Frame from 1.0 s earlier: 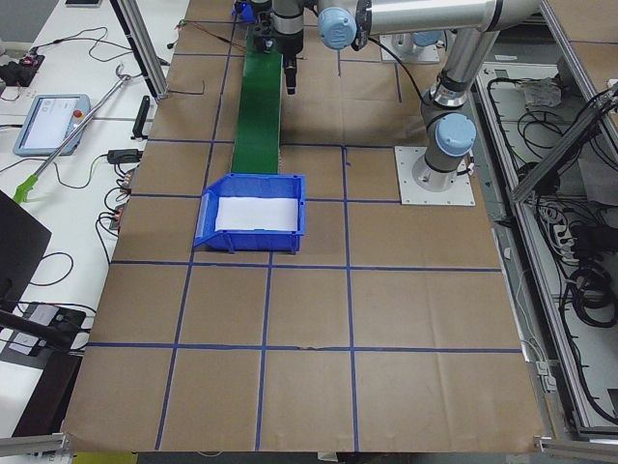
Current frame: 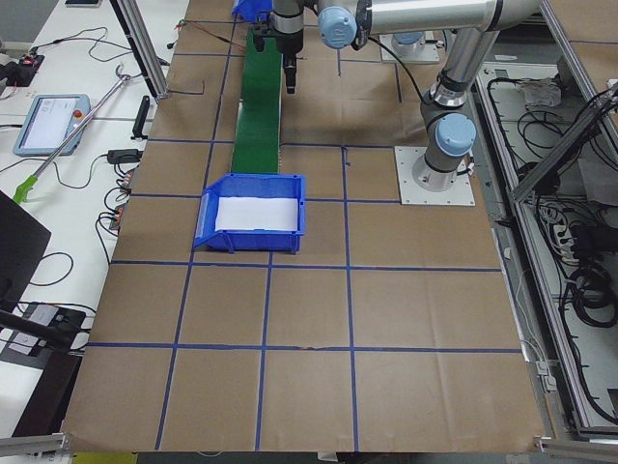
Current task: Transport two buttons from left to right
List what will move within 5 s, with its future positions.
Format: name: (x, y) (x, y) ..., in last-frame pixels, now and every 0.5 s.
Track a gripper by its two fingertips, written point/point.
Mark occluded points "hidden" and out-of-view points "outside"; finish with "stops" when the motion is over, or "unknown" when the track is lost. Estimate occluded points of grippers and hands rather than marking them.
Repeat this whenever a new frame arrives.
robot's right gripper: outside outside outside (269, 2)/outside (264, 1)/outside outside outside outside outside outside outside

